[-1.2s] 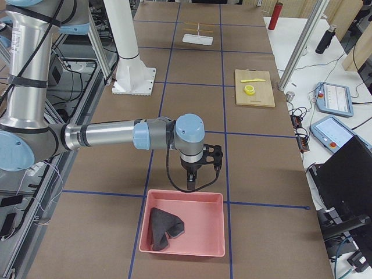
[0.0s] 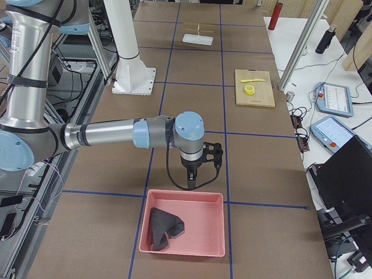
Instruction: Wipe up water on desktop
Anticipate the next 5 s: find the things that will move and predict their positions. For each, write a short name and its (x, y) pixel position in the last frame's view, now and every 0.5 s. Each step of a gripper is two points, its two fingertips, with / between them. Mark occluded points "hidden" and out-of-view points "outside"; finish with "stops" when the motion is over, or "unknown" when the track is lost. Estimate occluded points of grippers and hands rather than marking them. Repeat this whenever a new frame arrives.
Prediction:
robot's right gripper: (194, 165)/(193, 185) (194, 165)/(193, 185) (192, 166)/(191, 187) (184, 173)/(182, 193) (181, 177)/(179, 197) (183, 174)/(182, 194) (183, 174)/(182, 194) (181, 175)/(179, 196) (181, 173)/(180, 193) stops

